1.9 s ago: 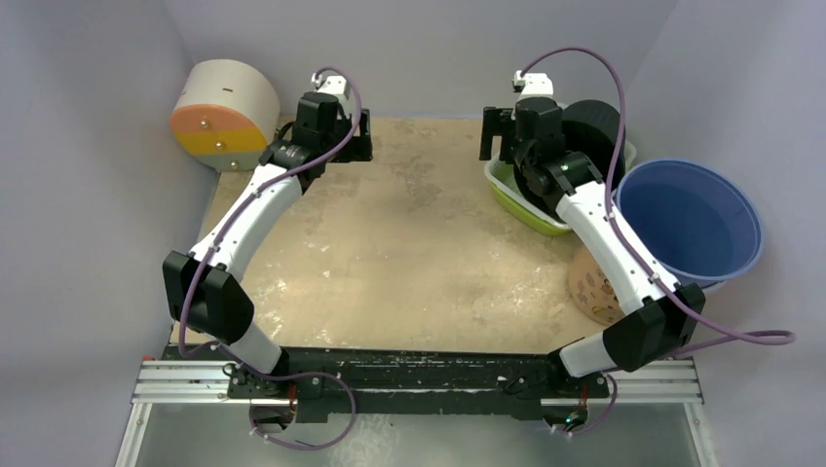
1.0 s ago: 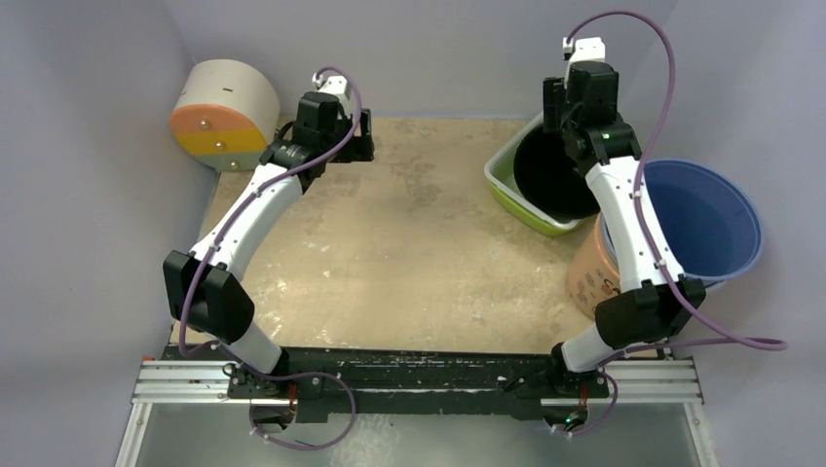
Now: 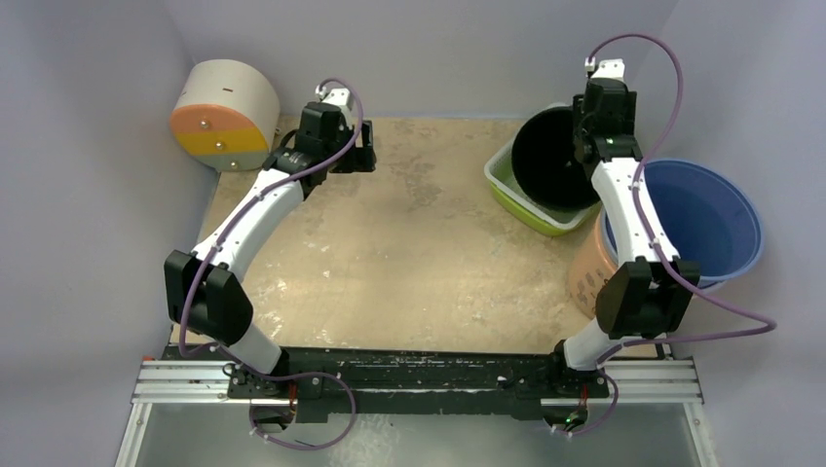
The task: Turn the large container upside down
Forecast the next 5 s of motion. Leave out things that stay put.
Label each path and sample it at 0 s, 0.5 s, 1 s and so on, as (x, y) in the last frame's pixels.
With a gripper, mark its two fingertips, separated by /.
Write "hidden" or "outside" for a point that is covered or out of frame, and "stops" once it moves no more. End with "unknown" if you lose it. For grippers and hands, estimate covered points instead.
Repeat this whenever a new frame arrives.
black bin: (567, 152) (557, 121) (523, 85) (418, 100) (398, 132) (413, 138) stops
robot's left gripper: (341, 158)/(374, 159) (340, 159)/(373, 159) (316, 127)/(350, 123) (241, 117)/(278, 101) (240, 122)/(277, 107) (241, 122)/(279, 107) (250, 129)/(286, 115) (252, 136)/(288, 122) (252, 140)/(288, 126) (250, 140)/(286, 125) (229, 120)/(266, 101)
robot's right gripper: (596, 130)/(624, 129) (606, 135)/(607, 135) (601, 69)/(602, 69) (457, 112)/(457, 112) (452, 139)/(452, 139) (448, 136)/(464, 135) (417, 107)/(443, 88) (366, 176)/(381, 158) (383, 163)/(390, 156) (378, 152)/(378, 152) (359, 134)/(384, 111)

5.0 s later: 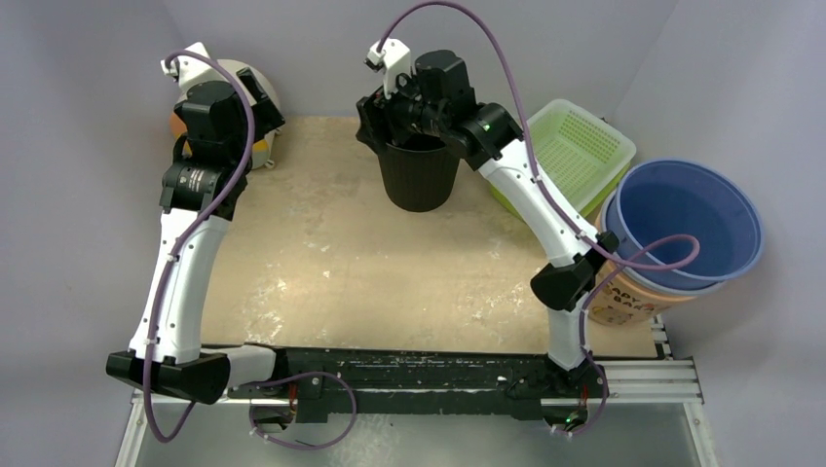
black bin: (418, 138) (418, 138) (421, 138) (407, 145) (360, 166) (297, 194) (310, 201) (346, 186) (360, 186) (370, 187) (370, 187)
pale green basket: (560, 161) (560, 161) (560, 161) (560, 161) (560, 161) (560, 161) (560, 161) (560, 161) (565, 161) (577, 156) (577, 156)
robot's left gripper: (229, 120)/(266, 101) (230, 121)/(267, 102) (234, 127)/(271, 109) (234, 127)/(270, 108) (191, 90)/(224, 65) (168, 73)/(200, 45) (182, 73)/(213, 47) (195, 83)/(226, 59) (215, 93)/(246, 72) (231, 96)/(262, 77) (260, 118)/(290, 103)
robot's right gripper: (359, 134)/(385, 111) (382, 145)/(409, 124) (386, 156)/(404, 142) (395, 146)/(396, 146) (347, 147)/(347, 147) (335, 155)/(335, 156) (337, 180)/(337, 180) (402, 170)/(401, 173) (413, 182)/(414, 192) (415, 173)/(425, 179) (443, 154)/(470, 150)

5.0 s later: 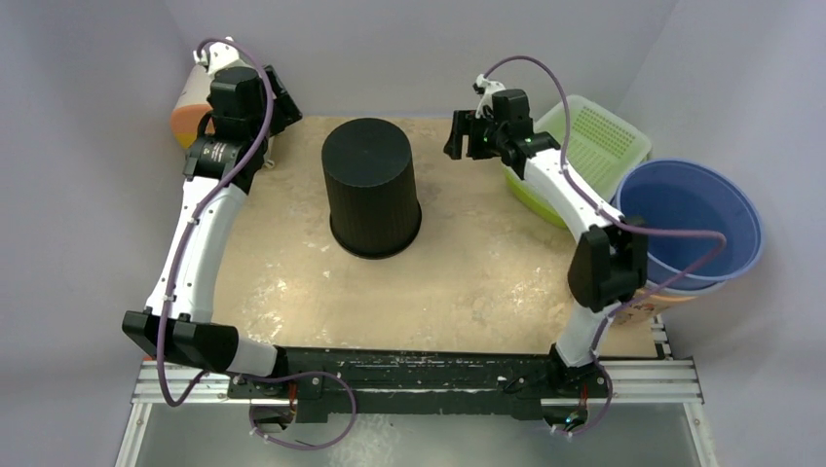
black bin: (370, 187) (370, 187) (370, 186) (352, 172) (314, 133) (314, 133) (313, 130) (312, 119) stops
robot's left gripper: (259, 116)/(289, 101) (265, 124)/(295, 110) (265, 116)/(295, 103) (256, 100)/(286, 84) (248, 115)/(279, 99) (276, 172)/(294, 163) (298, 176)/(314, 168) (309, 144)/(326, 136) (317, 165)/(343, 156) (349, 217)/(375, 213) (358, 222)/(383, 219)
robot's right gripper: (444, 152)/(470, 149) (426, 214)/(456, 199) (412, 246)/(439, 228) (377, 214)/(405, 202) (348, 163)/(377, 155) (390, 144)/(421, 140) (426, 89)/(465, 79) (495, 105)/(541, 99) (532, 145)/(581, 145) (577, 155)/(630, 167) (592, 192)/(621, 203)

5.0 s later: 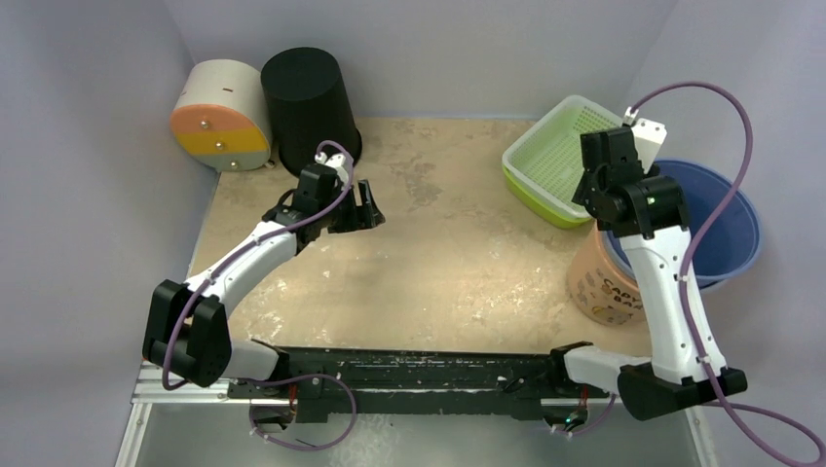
large blue bucket: (672, 236) (681, 267) (673, 209) (651, 174) (585, 155) (487, 151) (472, 130) (461, 127) (461, 127) (476, 131) (477, 131)
grey bucket: (656, 249) (668, 281) (652, 221) (630, 189) (563, 171) (467, 171) (461, 145) (449, 143) (450, 143) (465, 149) (467, 149)
orange printed bucket: (638, 262) (655, 294) (632, 233) (609, 201) (542, 185) (451, 186) (449, 160) (438, 158) (438, 159) (456, 166) (460, 167)
robot's left gripper: (358, 222)/(383, 219) (356, 219)/(381, 216) (353, 220)/(378, 217) (351, 217)/(377, 214) (352, 195)/(378, 192) (351, 169)/(378, 164) (368, 125)/(390, 113) (391, 140)/(413, 127) (399, 139)/(420, 127) (409, 143)/(431, 134) (412, 148)/(431, 141)
robot's right gripper: (594, 194)/(622, 204) (620, 210)/(621, 211) (631, 152)/(633, 152) (594, 135)/(595, 135) (552, 117)/(553, 117) (463, 120)/(464, 120) (431, 114)/(432, 113) (419, 108)/(420, 107) (422, 109)/(423, 108) (434, 116)/(435, 116) (434, 117)/(435, 116)

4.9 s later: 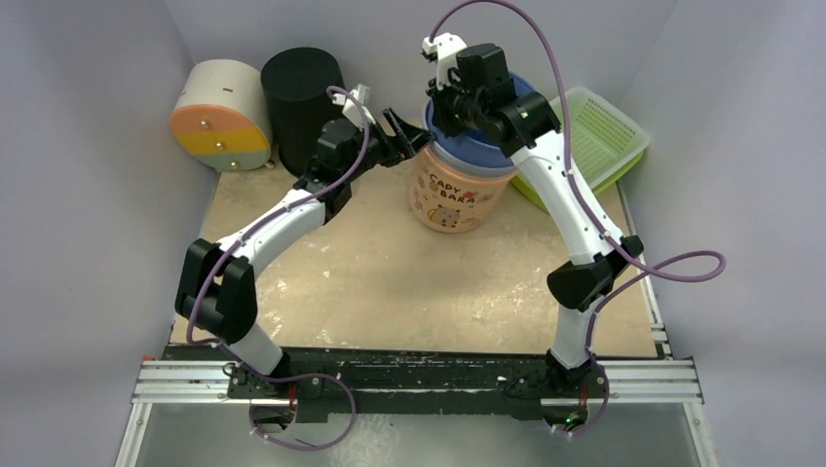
large blue bucket: (478, 132) (475, 129) (478, 126) (481, 124) (479, 123) (512, 89) (495, 102) (496, 85) (514, 75) (540, 56) (524, 61)
grey bucket: (467, 150) (465, 147) (469, 143) (472, 141) (470, 139) (472, 103) (464, 117) (457, 100) (474, 90) (498, 70) (474, 83)
orange printed bucket: (461, 168) (458, 164) (461, 160) (464, 157) (463, 156) (447, 113) (427, 131) (398, 139) (400, 133) (405, 126) (403, 123)
robot's left gripper: (412, 148)/(431, 141) (406, 145)/(427, 139) (406, 143)/(427, 138) (408, 147)/(429, 143) (403, 144)/(424, 140) (340, 166)/(369, 159) (303, 131)/(338, 121) (295, 131)/(332, 121) (296, 134)/(332, 125) (296, 141)/(332, 131) (294, 143)/(330, 133)
robot's right gripper: (435, 117)/(435, 117) (432, 114)/(433, 114) (432, 109)/(433, 108) (436, 115)/(436, 114) (436, 118)/(436, 117) (497, 69)/(499, 69) (472, 79)/(473, 79) (486, 49)/(487, 49) (507, 31)/(508, 31) outside outside

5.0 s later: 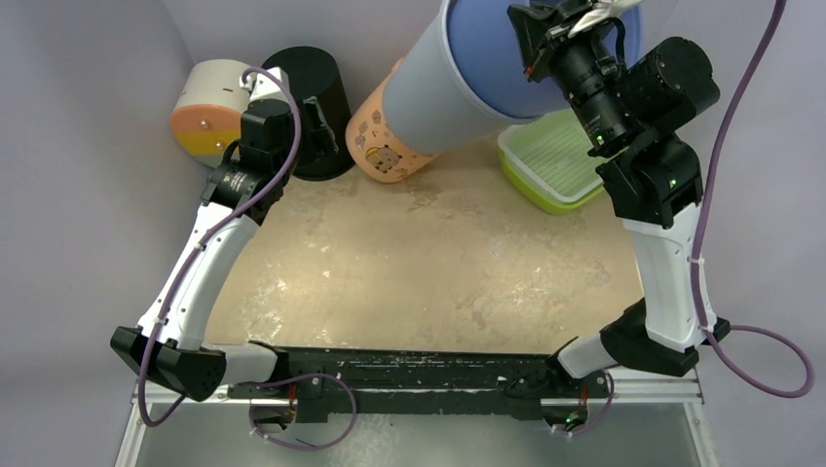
large blue bucket: (523, 62) (497, 62) (465, 125) (475, 141) (463, 134) (414, 137) (308, 148) (233, 209) (218, 253) (226, 277) (234, 277)
grey bucket: (472, 84) (413, 112) (412, 159) (394, 182) (396, 184) (398, 184) (398, 184) (398, 184) (400, 183) (407, 182) (413, 182)
robot's left gripper: (294, 143)/(330, 133) (293, 143)/(329, 133) (292, 142)/(329, 132) (294, 145)/(330, 135) (294, 146)/(330, 137) (228, 118)/(267, 96) (96, 105)/(124, 62) (80, 94)/(108, 50) (93, 80)/(127, 38) (109, 80)/(147, 41) (126, 76)/(166, 39)
robot's right gripper: (516, 0)/outside (509, 16)/(511, 15) (469, 84)/(470, 83) (494, 99)/(495, 99) (483, 93)/(484, 92) (443, 82)/(443, 82) (337, 80)/(338, 80) (244, 155)/(244, 155) (230, 194)/(230, 195) (239, 216)/(240, 216) (266, 216)/(266, 216)

